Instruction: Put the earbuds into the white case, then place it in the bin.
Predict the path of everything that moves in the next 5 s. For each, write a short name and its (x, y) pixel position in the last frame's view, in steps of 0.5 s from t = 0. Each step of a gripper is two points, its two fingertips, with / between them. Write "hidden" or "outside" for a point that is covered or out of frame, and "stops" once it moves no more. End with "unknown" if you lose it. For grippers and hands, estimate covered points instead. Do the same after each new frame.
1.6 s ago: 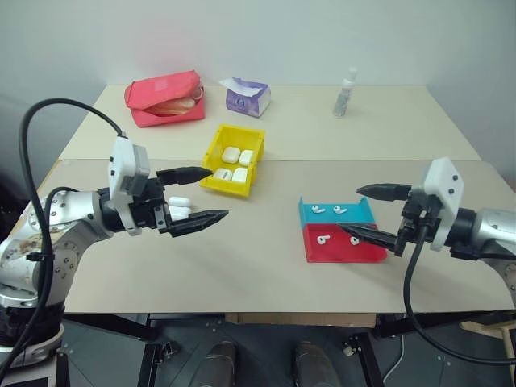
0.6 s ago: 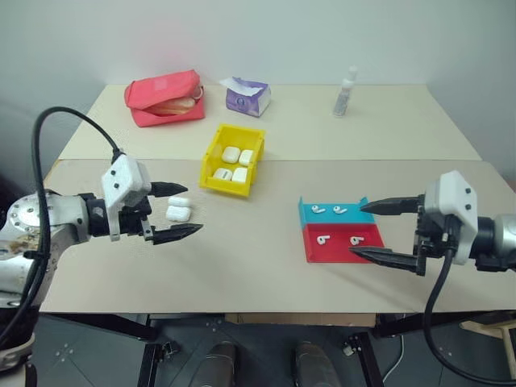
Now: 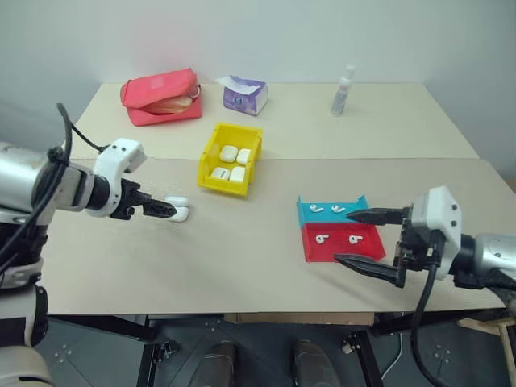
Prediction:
white earbud charging case: (178, 210) (178, 210) (178, 210) (179, 193) (182, 152) (229, 149) (272, 156) (272, 160) (271, 164) (270, 166) (275, 161)
white earbud: (356, 240) (356, 240) (356, 240) (357, 240) (360, 240) (357, 238) (353, 237) (354, 235) (354, 234) (353, 226) (347, 169)
left gripper: (164, 206)/(177, 212) (165, 208)/(184, 214) (166, 211)/(192, 215) (172, 195)/(197, 201) (178, 151)/(200, 160) (226, 145)/(247, 165) (270, 149)/(289, 180) (270, 155)/(290, 184) (269, 159)/(290, 187) (268, 161)/(288, 189) (273, 156)/(292, 185)
right gripper: (346, 215)/(333, 256) (335, 217)/(320, 256) (325, 219)/(307, 256) (324, 217)/(305, 254) (333, 212)/(315, 251) (347, 209)/(334, 244) (360, 219)/(353, 242) (357, 223)/(353, 245) (354, 229)/(352, 245) (352, 223)/(351, 230) (346, 165)/(343, 172)

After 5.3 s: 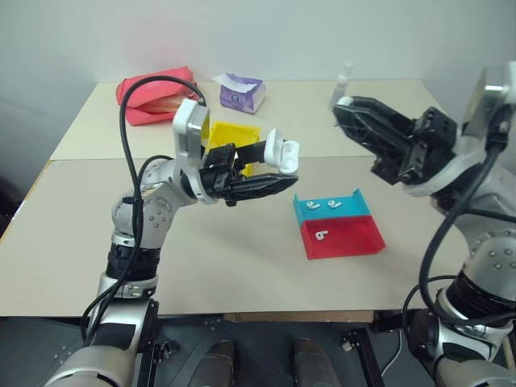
white earbud charging case: (282, 152) (284, 155) (286, 158) (287, 161) (283, 158) (278, 151) (270, 151) (263, 152) (258, 153) stops
white earbud: (342, 106) (324, 120) (307, 134) (292, 146) (289, 149) (285, 144) (277, 142) (268, 143) (263, 144) stops
white earbud: (335, 204) (335, 204) (335, 204) (335, 204) (335, 204) (331, 203) (325, 202) stops
left gripper: (280, 148)/(298, 177) (281, 151)/(299, 181) (283, 155)/(301, 184) (284, 158)/(302, 187) (281, 154)/(298, 184) (276, 147)/(294, 177) (268, 145)/(288, 175) (261, 146)/(282, 175) (256, 147)/(277, 176) stops
right gripper: (342, 99)/(333, 109) (324, 114)/(316, 124) (306, 128)/(298, 138) (291, 139)/(284, 150) (299, 136)/(288, 154) (334, 147)/(325, 173) (331, 177)/(332, 199) (326, 190)/(328, 206) (322, 196)/(325, 208) (321, 197)/(323, 207) (320, 199)/(321, 206)

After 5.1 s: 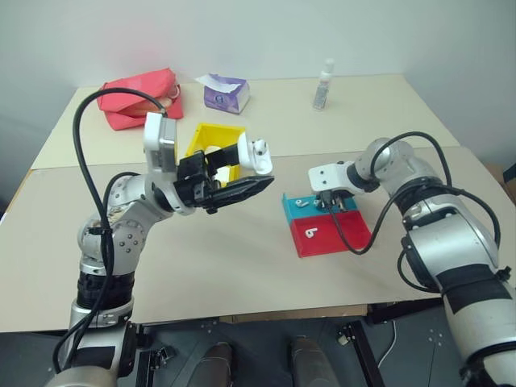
white earbud charging case: (255, 155) (267, 146) (282, 146) (285, 148) (286, 149) (284, 148) (288, 166) (297, 174) (284, 142) (254, 132) (236, 145)
white earbud: (260, 146) (273, 138) (288, 139) (289, 141) (292, 142) (291, 141) (293, 160) hidden hidden hidden hidden
white earbud: (321, 202) (332, 139) (312, 106) (296, 135) (293, 153) (292, 153) (295, 173) (301, 181) hidden hidden hidden
left gripper: (253, 149)/(274, 177) (265, 141)/(286, 170) (280, 143)/(299, 168) (282, 145)/(301, 171) (284, 147)/(302, 173) (282, 145)/(301, 171) (287, 160)/(303, 188) (294, 167)/(310, 194) (279, 133)/(299, 157) (246, 119)/(272, 136) (226, 124)/(256, 138)
right gripper: (319, 199)/(320, 206) (330, 137)/(327, 144) (315, 100)/(306, 106) (298, 131)/(289, 139) (295, 145)/(285, 159) (302, 146)/(287, 172) (290, 135)/(286, 144) (268, 157)/(268, 163) (317, 92)/(316, 96) (340, 121)/(340, 124) (327, 149)/(326, 152)

